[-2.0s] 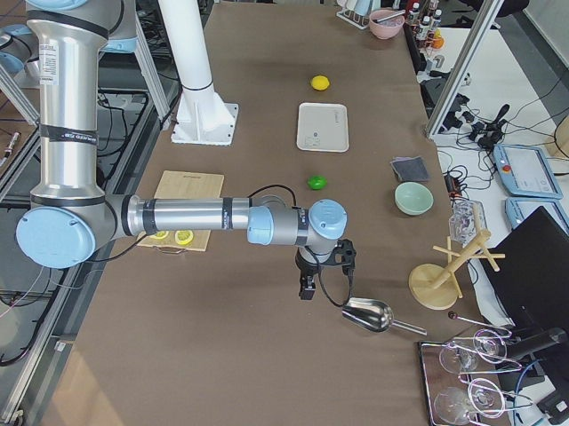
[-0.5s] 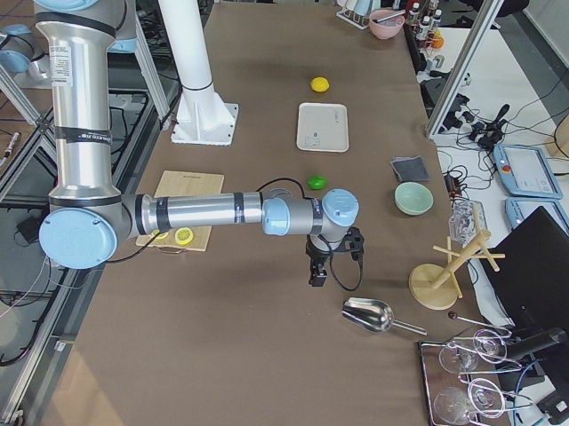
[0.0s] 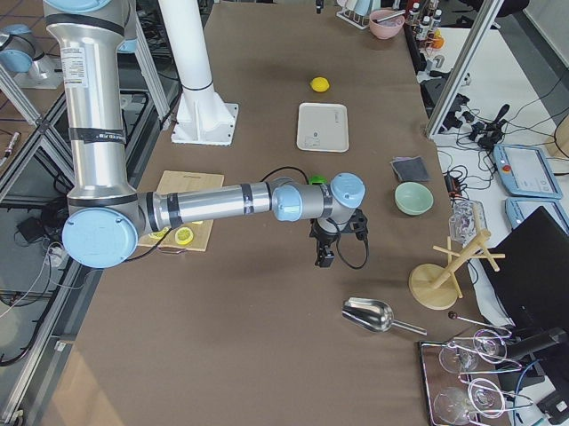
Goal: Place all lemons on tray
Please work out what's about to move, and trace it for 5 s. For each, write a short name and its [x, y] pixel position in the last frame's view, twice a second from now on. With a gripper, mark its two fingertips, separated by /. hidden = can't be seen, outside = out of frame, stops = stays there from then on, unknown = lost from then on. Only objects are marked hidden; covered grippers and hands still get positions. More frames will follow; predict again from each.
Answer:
yellow lemon: [320, 84] [320, 84] [320, 84] [320, 84] [321, 85] [322, 86] [323, 87] [325, 93] [324, 100] [320, 104] [319, 106]
robot's left gripper: [320, 6]/[318, 11] [322, 30]/[319, 34] [318, 52]/[316, 57] [319, 67]/[317, 72] [316, 78]/[315, 83] [314, 82]/[313, 87] [315, 85]/[316, 89] [318, 92]/[320, 95] [316, 99]/[318, 103] [321, 92]/[325, 96] [338, 72]/[340, 78]
robot's right gripper: [312, 238]/[317, 263] [320, 211]/[325, 235] [321, 194]/[325, 215] [319, 189]/[324, 210] [318, 189]/[323, 210] [318, 189]/[323, 210] [318, 189]/[323, 210] [318, 189]/[323, 210] [317, 189]/[322, 210] [320, 183]/[325, 203] [321, 169]/[326, 188]

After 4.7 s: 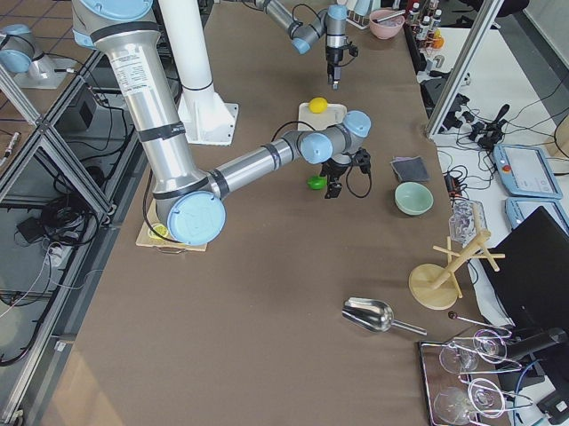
green lime: [317, 182] [316, 182] [316, 183] [314, 179] [312, 174] [311, 168] [315, 156] [319, 143] [322, 139] stops
robot's left gripper: [329, 84]/[333, 89] [341, 66]/[342, 73] [341, 65]/[341, 72] [341, 65]/[341, 73] [341, 65]/[342, 73] [341, 65]/[342, 73] [341, 65]/[342, 72] [341, 65]/[342, 72] [343, 61]/[344, 68] [353, 39]/[354, 44] [353, 15]/[352, 21]
robot's right gripper: [322, 177]/[327, 197] [320, 166]/[324, 185] [319, 170]/[322, 189] [314, 173]/[317, 191] [308, 177]/[310, 187] [311, 157]/[313, 167] [320, 132]/[320, 141] [321, 126]/[321, 141] [326, 135]/[327, 150] [356, 139]/[353, 158] [372, 156]/[368, 179]

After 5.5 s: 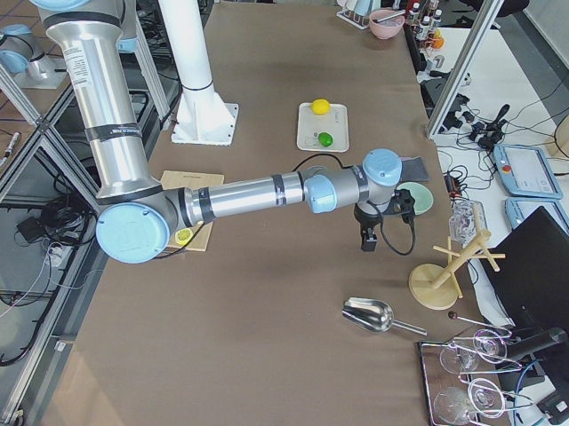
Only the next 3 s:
robot's right gripper: [361, 219]/[364, 246] [332, 273]/[339, 305] [325, 282]/[331, 315] stops

